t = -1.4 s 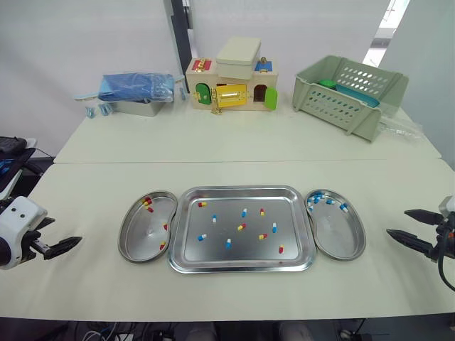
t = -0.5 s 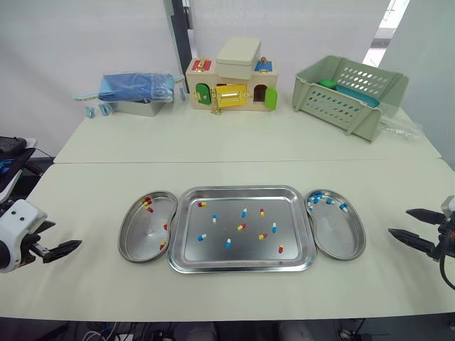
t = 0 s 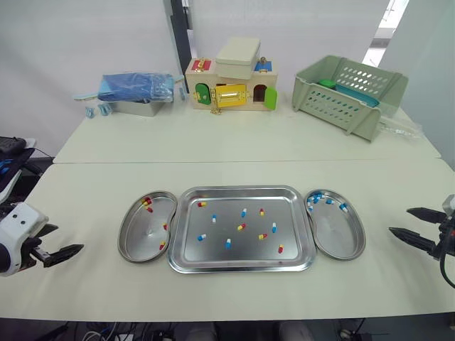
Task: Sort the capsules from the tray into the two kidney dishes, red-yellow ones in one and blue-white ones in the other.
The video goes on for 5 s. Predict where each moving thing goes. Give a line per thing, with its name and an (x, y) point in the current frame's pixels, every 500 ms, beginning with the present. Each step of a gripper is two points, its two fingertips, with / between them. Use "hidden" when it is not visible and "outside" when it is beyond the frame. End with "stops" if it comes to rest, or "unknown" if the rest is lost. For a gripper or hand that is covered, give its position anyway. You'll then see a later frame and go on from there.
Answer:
blue-white capsule: (202, 237) (204, 237) (205, 236) (206, 236) (205, 235) (204, 236) (203, 236) (203, 236) (250, 229) (297, 222) (343, 215)
left gripper: (59, 227)/(85, 245) (94, 244)/(121, 267) (128, 261)/(157, 289) (148, 270)/(178, 300) (145, 266)/(178, 292) (139, 270)/(173, 294) (132, 274)/(168, 296) (133, 274)/(168, 295) (147, 272)/(177, 301) (161, 271)/(187, 307) (175, 269)/(196, 313)
right gripper: (406, 210)/(389, 227) (408, 209)/(392, 227) (409, 207)/(395, 226) (366, 204)/(356, 227) (256, 199)/(253, 230) (202, 214)/(202, 240) (198, 225)/(199, 242) (201, 229)/(203, 242) (248, 224)/(249, 235) (294, 220)/(295, 227) (341, 215)/(341, 220)

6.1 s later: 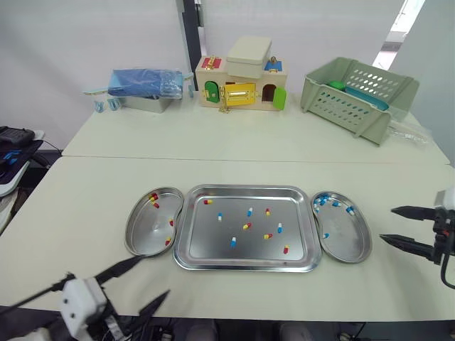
red-yellow capsule: (208, 202) (205, 202) (205, 202) (204, 202) (204, 202) (204, 202) (204, 203) (205, 204) (202, 208) (163, 208) (152, 221)
left gripper: (146, 255)/(171, 289) (40, 213)/(72, 234) (53, 220)/(80, 244) (125, 196)/(140, 223) (178, 188)/(183, 212) (205, 193)/(203, 210) (206, 198)/(205, 212) (206, 202)/(206, 211) (202, 205)/(203, 211) (163, 206)/(164, 211) (150, 215)/(153, 224)
right gripper: (390, 210)/(379, 235) (407, 218)/(395, 244) (406, 224)/(395, 250) (360, 252)/(346, 285) (339, 263)/(321, 297) (335, 266)/(314, 297) (332, 266)/(311, 296) (331, 263)/(309, 293) (329, 263)/(308, 294) (321, 270)/(305, 308) (319, 263)/(306, 303)

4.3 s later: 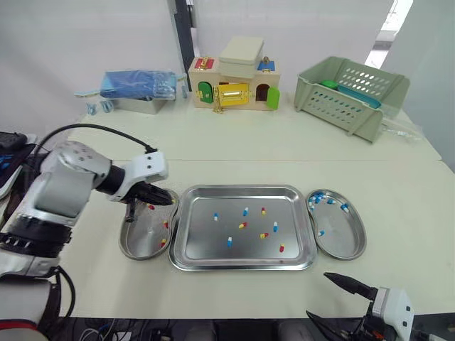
red-yellow capsule: (172, 201) (150, 220) (156, 224) (162, 229) (161, 229) (161, 229) (159, 230) (162, 229) (164, 229) (160, 229) (155, 232)
left gripper: (172, 198)/(173, 203) (151, 217)/(151, 222) (150, 212)/(156, 228) (149, 207)/(160, 233) (93, 207)/(109, 231) (43, 231)/(66, 253) (68, 234)/(89, 257) (107, 255)/(130, 286) (147, 285)/(173, 324) (150, 277)/(177, 310) (147, 276)/(180, 302)
right gripper: (323, 274)/(306, 310) (318, 265)/(305, 305) (321, 260)/(308, 298) (325, 255)/(311, 291) (374, 241)/(362, 273) (412, 229)/(398, 253) (409, 223)/(398, 248) (408, 217)/(399, 243) (374, 200)/(370, 230) (273, 189)/(275, 222) (221, 204)/(220, 226)

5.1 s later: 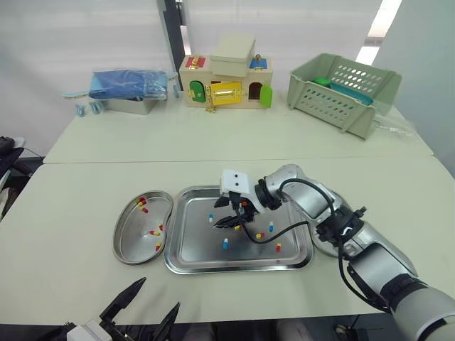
red-yellow capsule: (154, 232) (154, 232) (154, 232) (154, 232) (159, 230) (163, 228) stops
blue-white capsule: (210, 218) (210, 218) (210, 218) (210, 218) (265, 213) (315, 212) (343, 223) (340, 249) (340, 249) (340, 249) (336, 249)
left gripper: (146, 277)/(180, 302) (144, 278)/(178, 303) (141, 279)/(175, 303) (139, 276)/(173, 299) (159, 277)/(184, 313) (176, 277)/(193, 323) (177, 274)/(193, 320) (173, 271)/(190, 315) (166, 272)/(186, 314) (160, 274)/(181, 312) (161, 271)/(183, 309)
right gripper: (214, 207)/(213, 227) (205, 210)/(205, 229) (208, 212)/(207, 227) (208, 215)/(207, 223) (262, 209)/(261, 218) (312, 206)/(310, 215) (341, 210)/(335, 222) (354, 202)/(341, 227) (384, 202)/(369, 224) (414, 201)/(397, 221) (345, 188)/(340, 219)

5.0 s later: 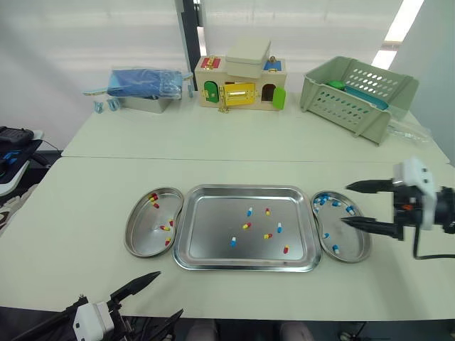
blue-white capsule: (233, 242) (233, 242) (232, 242) (232, 242) (232, 242) (242, 229) (346, 220) (354, 221) (332, 238) stops
left gripper: (161, 271)/(183, 309) (164, 269)/(186, 305) (165, 267)/(188, 303) (164, 269)/(188, 304) (163, 269)/(186, 303) (163, 274)/(186, 308) (174, 283)/(191, 328) (178, 278)/(192, 324) (178, 276)/(193, 320) (115, 252)/(138, 283) (59, 232)/(89, 253)
right gripper: (345, 188)/(340, 219) (255, 212)/(254, 247) (223, 228)/(220, 254) (230, 234)/(227, 251) (229, 237)/(228, 247) (239, 223)/(240, 234) (343, 214)/(341, 222) (353, 215)/(350, 224) (360, 207)/(350, 234) (388, 219)/(380, 247) (397, 228)/(390, 257)

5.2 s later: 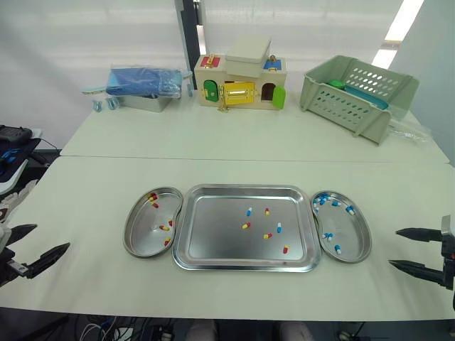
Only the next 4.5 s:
red-yellow capsule: (246, 225) (249, 225) (245, 225) (245, 225) (245, 225) (246, 226) (241, 228) (204, 228) (159, 226) (151, 218)
left gripper: (38, 225)/(70, 243) (127, 193)/(145, 222) (220, 210)/(228, 242) (228, 213)/(237, 240) (237, 217)/(246, 238) (245, 221)/(253, 235) (241, 227)/(241, 231) (205, 227)/(204, 231) (159, 225)/(161, 229) (150, 217)/(153, 222)
right gripper: (395, 232)/(388, 261) (376, 251)/(368, 285) (346, 269)/(327, 304) (345, 267)/(324, 302) (343, 266)/(321, 299) (341, 266)/(319, 298) (336, 271)/(316, 306) (326, 274)/(312, 315) (321, 268)/(311, 312) (324, 266)/(312, 307)

